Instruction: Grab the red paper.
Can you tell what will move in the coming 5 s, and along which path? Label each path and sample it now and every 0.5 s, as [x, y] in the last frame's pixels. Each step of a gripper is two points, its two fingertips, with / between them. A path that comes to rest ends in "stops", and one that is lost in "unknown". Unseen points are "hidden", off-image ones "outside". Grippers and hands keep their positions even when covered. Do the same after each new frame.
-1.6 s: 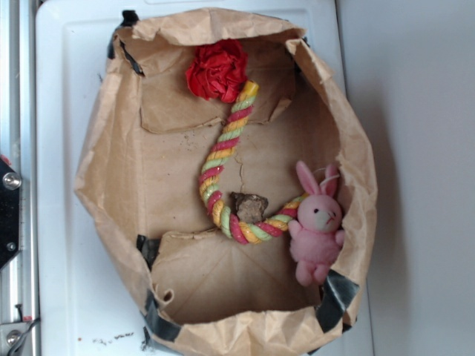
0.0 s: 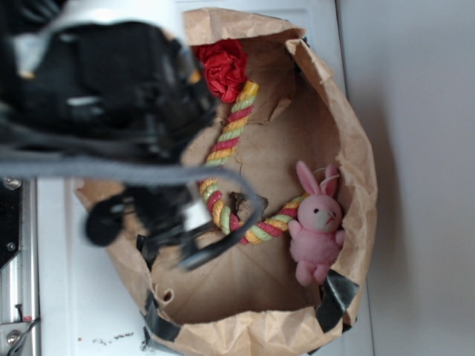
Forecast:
black robot gripper: [174, 130]/[194, 204] [180, 126]/[215, 181] [185, 122]/[235, 159] [193, 121]/[255, 142] [212, 131]/[276, 145] [225, 121]/[291, 136] [234, 96]/[304, 117] [242, 73]/[315, 99] [225, 69]/[300, 92] [208, 70]/[284, 90] [208, 70]/[284, 90]

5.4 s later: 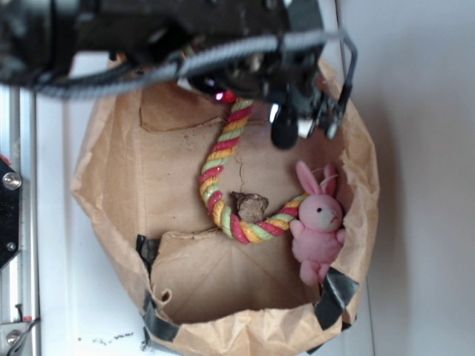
black robot gripper: [200, 88]/[274, 112] [214, 125]/[287, 148] [193, 129]/[261, 146] [186, 124]/[251, 136] [188, 125]/[251, 137] [190, 132]/[251, 144] [191, 142]/[253, 155] [191, 142]/[253, 155] [184, 113]/[256, 132] [185, 83]/[256, 98] [192, 81]/[261, 95]

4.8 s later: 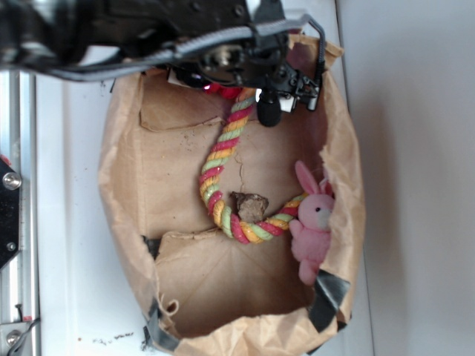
crumpled red paper: [217, 70] [217, 70] [217, 70] [217, 70] hidden hidden hidden hidden hidden [220, 73] [246, 102]
black robot gripper: [189, 81]/[259, 96] [197, 80]/[263, 94] [166, 85]/[236, 93] [144, 88]/[216, 94] [157, 85]/[226, 90] [176, 81]/[242, 83] [186, 79]/[247, 83] [195, 77]/[249, 82] [198, 76]/[244, 83] [196, 78]/[236, 93] [225, 88]/[245, 119]

